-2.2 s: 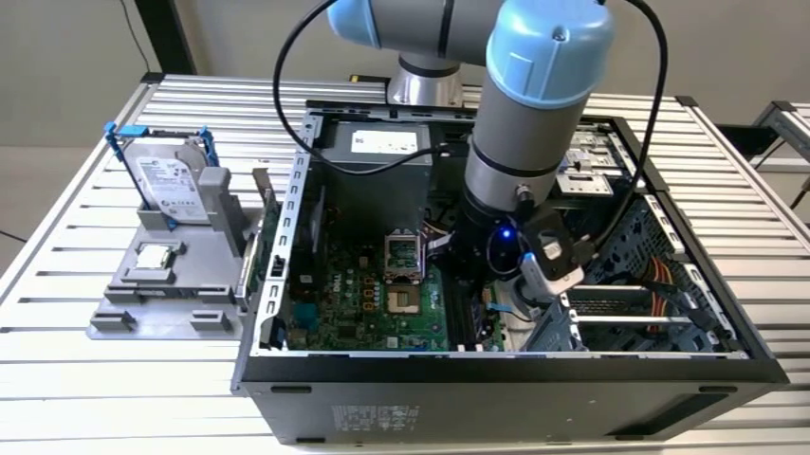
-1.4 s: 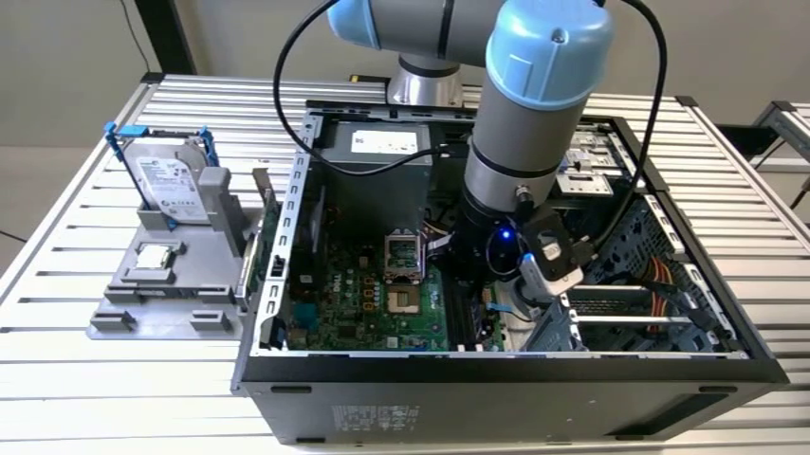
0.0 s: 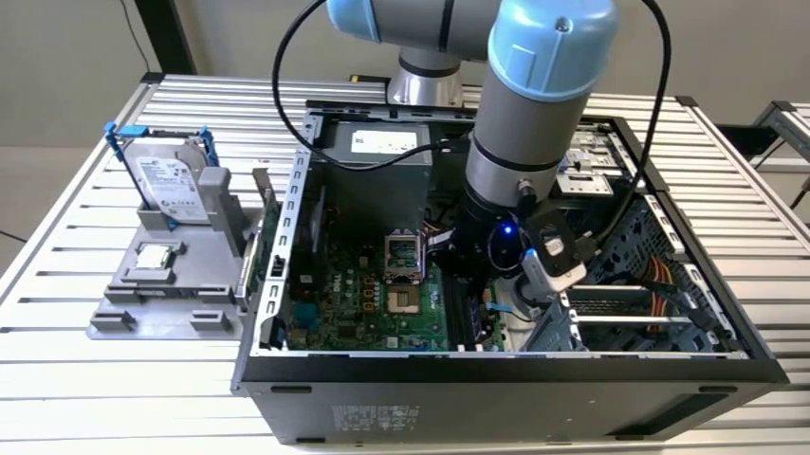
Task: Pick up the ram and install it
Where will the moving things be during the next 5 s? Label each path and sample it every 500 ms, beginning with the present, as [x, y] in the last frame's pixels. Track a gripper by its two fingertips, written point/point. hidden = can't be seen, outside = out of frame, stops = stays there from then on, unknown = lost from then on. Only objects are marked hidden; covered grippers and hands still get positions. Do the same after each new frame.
gripper: [510, 284]/[440, 284] [514, 277]/[442, 277] [482, 282]/[471, 282] stops

